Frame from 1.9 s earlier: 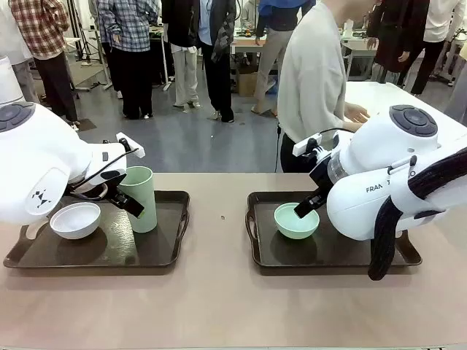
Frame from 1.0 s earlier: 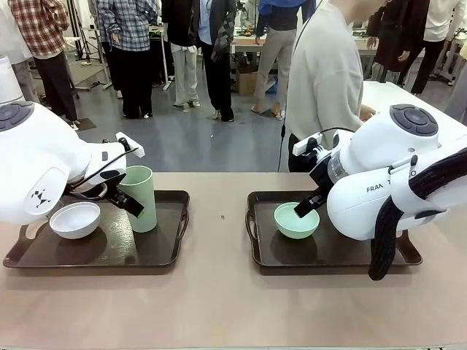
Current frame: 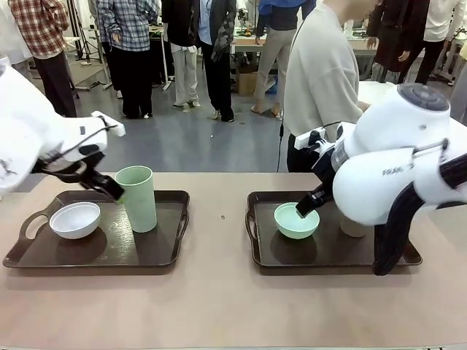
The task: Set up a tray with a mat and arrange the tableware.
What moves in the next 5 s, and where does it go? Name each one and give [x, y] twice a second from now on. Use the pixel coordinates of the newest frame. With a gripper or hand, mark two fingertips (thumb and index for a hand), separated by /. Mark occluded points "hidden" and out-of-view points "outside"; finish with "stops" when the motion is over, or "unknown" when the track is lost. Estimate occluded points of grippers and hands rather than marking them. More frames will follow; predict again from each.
beige cloth mat: hidden [379, 111] [381, 118] [373, 125] [344, 136] [311, 146] [304, 151] [312, 152] [315, 154] [312, 155] [309, 148]
hand on the left: outside [387, 111]/[393, 116] [381, 113]/[385, 119] [362, 116]/[367, 125] [327, 125]/[330, 134] [288, 136]/[287, 145] [277, 141]/[272, 151] [282, 142]/[278, 152] [284, 143]/[280, 152] [281, 143]/[278, 152] [277, 143]/[273, 152]
hand on the right: outside [375, 105]/[385, 102] [373, 108]/[383, 108] [366, 111]/[375, 114] [347, 121]/[354, 123] [325, 132]/[333, 135] [326, 139]/[334, 143] [336, 140]/[346, 144] [340, 142]/[350, 146] [337, 143]/[347, 148] [331, 129]/[340, 136]
robot's left gripper: [120, 201]/[92, 187] [60, 230]/[35, 213] [54, 236]/[31, 220] [51, 204]/[35, 205] [42, 176]/[38, 198] [15, 166]/[11, 195] [5, 159]/[2, 190] [10, 159]/[7, 191] stops
robot's right gripper: [326, 199]/[300, 214] [363, 250]/[333, 259] [374, 252]/[342, 260] [395, 220]/[381, 211] [438, 229]/[450, 208] [465, 241]/outside [466, 237]/outside stops

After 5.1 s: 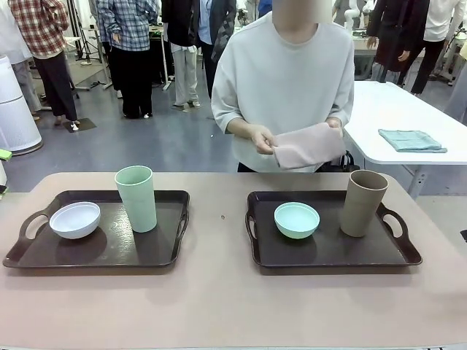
beige cloth mat: [309, 146] [320, 149] [306, 152] [293, 155] [291, 158] [292, 159] [294, 158] [295, 156] [295, 152] stops
hand on the left: [276, 143]/[272, 152] [282, 148]/[281, 165] [287, 135]/[286, 150] [292, 123]/[290, 136] [292, 123]/[290, 134] [291, 126]/[287, 135] [284, 128]/[280, 136] [282, 125]/[278, 132] [291, 113]/[287, 119] [299, 106]/[294, 113] [298, 108]/[292, 116]
hand on the right: [329, 125]/[339, 133] [323, 117]/[332, 122] [311, 120]/[318, 127] [299, 123]/[304, 131] [296, 125]/[301, 133] [298, 127]/[302, 135] [313, 130]/[314, 139] [322, 135]/[322, 144] [313, 131]/[313, 137] [297, 114]/[298, 120] [298, 112]/[300, 119]
robot's left gripper: [9, 159]/[6, 191] [9, 159]/[6, 191] [46, 135]/[36, 163] [116, 118]/[92, 138] [172, 154]/[140, 163] [171, 152]/[139, 162] [216, 158]/[184, 163] [253, 171]/[220, 171] [259, 175]/[226, 174] [272, 191]/[239, 189] [279, 193]/[247, 190]
robot's right gripper: [466, 237]/outside [466, 237]/outside [463, 217]/outside [447, 204]/[466, 205] [444, 208]/outside [445, 207]/outside [429, 190]/[457, 210] [406, 189]/[433, 213] [402, 190]/[429, 213] [395, 188]/[415, 208] [383, 190]/[399, 207]

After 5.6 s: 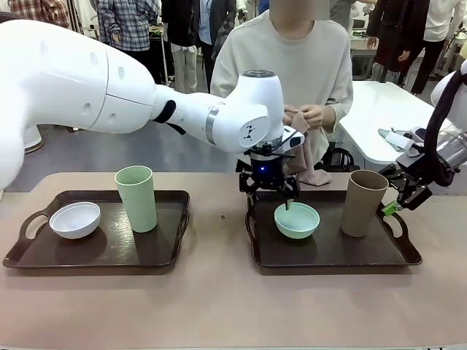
mint green bowl: [297, 220] [297, 220] [297, 220] [297, 220] [297, 220] [297, 220] [297, 222] [293, 211] [292, 170] [294, 140] [293, 144]
tall brown cup: [363, 203] [360, 201] [357, 200] [352, 199] [347, 199] [341, 198] [342, 198] [356, 184] [392, 156] [419, 138] [418, 139]
beige cloth mat: [296, 152] [298, 152] [299, 152] [300, 153] [300, 154] [301, 155] [301, 152] [306, 147] [309, 126] [308, 113] [308, 126]
hand on the left: [296, 110]/[291, 120] [296, 112]/[292, 121] [296, 114]/[292, 122] [297, 116]/[293, 124] [298, 118]/[294, 127] [299, 120]/[296, 129] [298, 117]/[294, 126] outside outside [240, 74]/[243, 81] [241, 85]/[244, 91]
hand on the right: [299, 109]/[303, 117] [299, 111]/[302, 118] [299, 112]/[301, 120] [299, 114]/[300, 123] [299, 117]/[299, 126] [299, 119]/[298, 129] [302, 113]/[305, 120] [332, 109]/[341, 110] [362, 79]/[367, 82] [376, 55]/[374, 64] [380, 73]/[377, 82]
robot's left gripper: [286, 208]/[255, 203] [295, 215]/[263, 209] [294, 215]/[262, 210] [293, 218]/[261, 213] [292, 222]/[259, 218] [286, 226]/[267, 224] [280, 226]/[272, 226] [275, 221]/[274, 221] [268, 165]/[266, 165] [270, 147]/[268, 147] [269, 151]/[268, 152]
robot's right gripper: [367, 196]/[384, 213] [355, 199]/[370, 215] [346, 201]/[362, 218] [338, 206]/[355, 222] [329, 209]/[344, 225] [328, 211]/[337, 221] [329, 211]/[337, 221] [332, 202]/[345, 218] [373, 156]/[392, 180] [386, 150]/[407, 176] [385, 152]/[406, 177]

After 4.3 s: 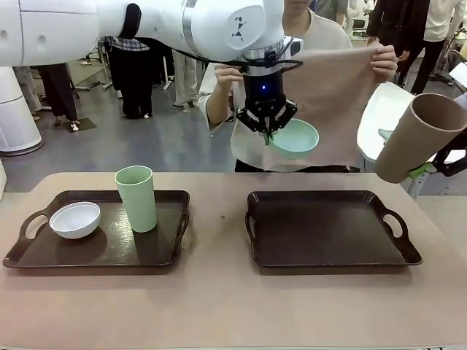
mint green bowl: [294, 139] [293, 142] [292, 146] [292, 148] [292, 148] [292, 148] [292, 148] [292, 148] [292, 148] [292, 148] [287, 171]
tall brown cup: [419, 137] [418, 138] [417, 140] [417, 141] [417, 141] [417, 141] [417, 141] [417, 141] [417, 141] [417, 141] [394, 168]
beige cloth mat: [308, 108] [308, 121] [308, 134] [312, 155] [324, 189] [333, 213] [336, 238] stops
hand on the left: [240, 70]/[243, 77] [241, 80]/[244, 87] [241, 91]/[244, 97] [245, 120]/[248, 127] [252, 176]/[256, 185] [257, 220]/[261, 230] [241, 212]/[243, 223] [250, 191]/[245, 197] [250, 182]/[243, 192] [235, 176]/[230, 182] [244, 174]/[240, 182]
hand on the right: [374, 48]/[373, 57] [379, 66]/[376, 75] [383, 84]/[379, 92] [396, 118]/[390, 126] [422, 176]/[414, 186] [448, 223]/[443, 232] [411, 214]/[417, 225] [375, 191]/[385, 197] [363, 182]/[371, 187] [323, 174]/[328, 181] [334, 173]/[337, 179]
robot's left gripper: [270, 143]/[269, 143] [269, 152]/[268, 152] [269, 151]/[268, 151] [269, 151]/[268, 151] [269, 151]/[268, 151] [269, 151]/[268, 151] [269, 151]/[268, 151] [269, 151]/[268, 151] [269, 151]/[268, 151] [269, 151]/[268, 151] [267, 175]/[265, 175]
robot's right gripper: [386, 148]/[408, 174] [385, 152]/[406, 178] [385, 152]/[406, 177] [385, 152]/[406, 177] [385, 152]/[406, 177] [385, 152]/[406, 177] [385, 152]/[406, 177] [385, 152]/[406, 177] [385, 152]/[406, 177] [385, 152]/[406, 178] [371, 180]/[389, 199]

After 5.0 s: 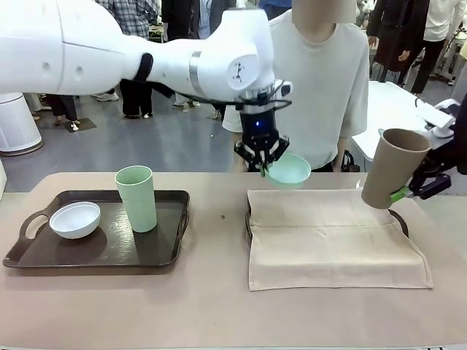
mint green bowl: [287, 171] [289, 196] [294, 198] [293, 203] [291, 209] [289, 212] stops
tall brown cup: [394, 168] [381, 179] [378, 187] [375, 193] [372, 200] stops
hand on the left: [244, 174]/[240, 182] outside [233, 174]/[228, 182] [242, 173]/[240, 180] [295, 165]/[300, 173] [339, 146]/[345, 153] [374, 133]/[379, 139] [417, 138]/[425, 146] [413, 137]/[421, 145] [395, 134]/[403, 141] [371, 124]/[378, 131]
hand on the right: [334, 173]/[337, 179] [333, 173]/[336, 179] [319, 174]/[323, 181] [313, 167]/[319, 170] [324, 146]/[332, 147] [345, 127]/[353, 126] [360, 117]/[369, 114] [377, 124]/[385, 122] [393, 125]/[401, 124] [374, 121]/[382, 119] [358, 114]/[368, 111]
robot's left gripper: [267, 175]/[265, 175] [267, 199]/[266, 199] [274, 202]/[273, 202] [274, 206]/[273, 206] [273, 212]/[272, 212] [279, 215]/[260, 216] [286, 203]/[257, 204] [283, 188]/[251, 190] [269, 171]/[235, 171] [247, 156]/[212, 156] [257, 146]/[221, 147]
robot's right gripper: [371, 180]/[389, 199] [362, 187]/[378, 204] [360, 195]/[376, 212] [357, 204]/[373, 220] [355, 209]/[370, 226] [356, 207]/[374, 226] [370, 194]/[389, 214] [389, 190]/[404, 205] [383, 166]/[377, 179] [400, 157]/[380, 176] [372, 143]/[350, 149]

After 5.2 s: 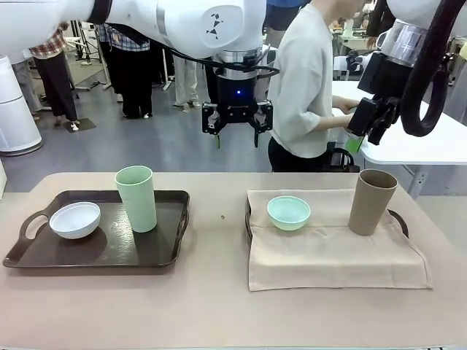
light blue cloth mat: hidden hidden [338, 131] [278, 129] [214, 126] [176, 126] [157, 136] [137, 145] [129, 149] [123, 151] [119, 152]
hand on the left: [361, 119]/[367, 126] [349, 115]/[352, 126] [320, 120]/[322, 130] [251, 116]/[248, 125] [193, 109]/[185, 114] [160, 108]/[152, 113] [136, 118]/[128, 123] [113, 128]/[104, 133] [101, 132]/[92, 139] [92, 135]/[83, 144] [86, 137]/[78, 147]
hand on the right: [352, 111]/[363, 107] [351, 111]/[361, 112] [346, 117]/[355, 119] [291, 118]/[301, 121] [231, 118]/[240, 127] [193, 121]/[200, 130] [175, 130]/[184, 138] [158, 139]/[168, 146] [152, 140]/[162, 147] [148, 138]/[158, 146] [146, 137]/[155, 146]
robot's left gripper: [255, 146]/[220, 146] [250, 145]/[214, 146] [250, 146]/[215, 147] [222, 148]/[186, 148] [128, 170]/[91, 165] [137, 169]/[101, 163] [69, 166]/[48, 167] [73, 149]/[58, 163] [72, 146]/[56, 169] [72, 146]/[56, 169] [44, 143]/[29, 170]
robot's right gripper: [372, 144]/[351, 150] [372, 143]/[351, 152] [372, 143]/[351, 152] [399, 152]/[370, 160] [442, 177]/[405, 181] [442, 178]/[405, 180] outside/[457, 176] outside outside stops

